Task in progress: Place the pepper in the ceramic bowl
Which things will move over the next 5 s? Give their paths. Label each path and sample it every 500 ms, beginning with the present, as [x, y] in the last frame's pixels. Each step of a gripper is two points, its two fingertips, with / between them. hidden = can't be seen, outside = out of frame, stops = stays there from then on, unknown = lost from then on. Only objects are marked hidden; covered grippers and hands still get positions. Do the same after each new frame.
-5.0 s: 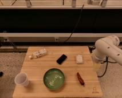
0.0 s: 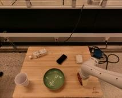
robot's right gripper: [83, 86]/[78, 73] [83, 87]/[78, 73] [83, 87]/[77, 74] [83, 88]/[77, 74] [83, 88]/[77, 75] [83, 89]/[77, 76] [83, 89]/[77, 76] [83, 90]/[77, 76] stops

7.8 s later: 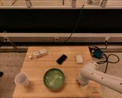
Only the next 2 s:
robot's right gripper: [82, 93]/[75, 79] [82, 94]/[75, 80] [82, 94]/[74, 80] [84, 91]/[73, 79] [86, 88]/[74, 79]

